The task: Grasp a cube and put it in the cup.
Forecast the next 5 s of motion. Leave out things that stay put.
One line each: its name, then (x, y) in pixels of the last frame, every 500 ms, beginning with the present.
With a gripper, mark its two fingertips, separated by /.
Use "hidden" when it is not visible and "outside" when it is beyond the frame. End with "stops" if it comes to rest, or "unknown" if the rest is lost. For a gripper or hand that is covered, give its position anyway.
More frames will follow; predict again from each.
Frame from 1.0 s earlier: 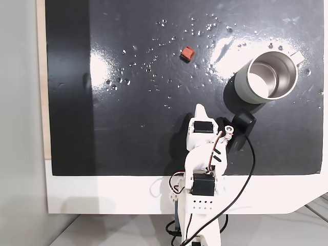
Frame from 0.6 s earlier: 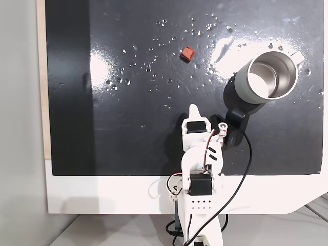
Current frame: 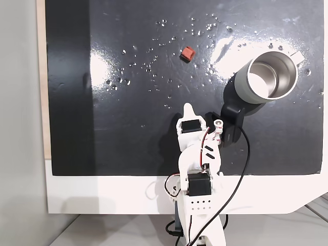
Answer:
gripper: (192, 105)/(192, 105) (189, 69)/(189, 69) (194, 59)/(194, 59) (188, 50)/(188, 50) (191, 50)/(191, 50) (193, 51)/(203, 37) (195, 50)/(210, 31) (190, 52)/(203, 33) (183, 57)/(193, 39) (183, 60)/(192, 43) (185, 60)/(194, 45)

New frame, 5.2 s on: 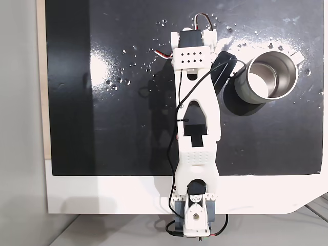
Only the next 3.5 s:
gripper: (185, 61)/(192, 49) (185, 61)/(188, 55) (176, 48)/(179, 42) (173, 35)/(176, 28) (202, 32)/(206, 25) (265, 51)/(271, 45) (275, 79)/(281, 74) (274, 87)/(279, 82)

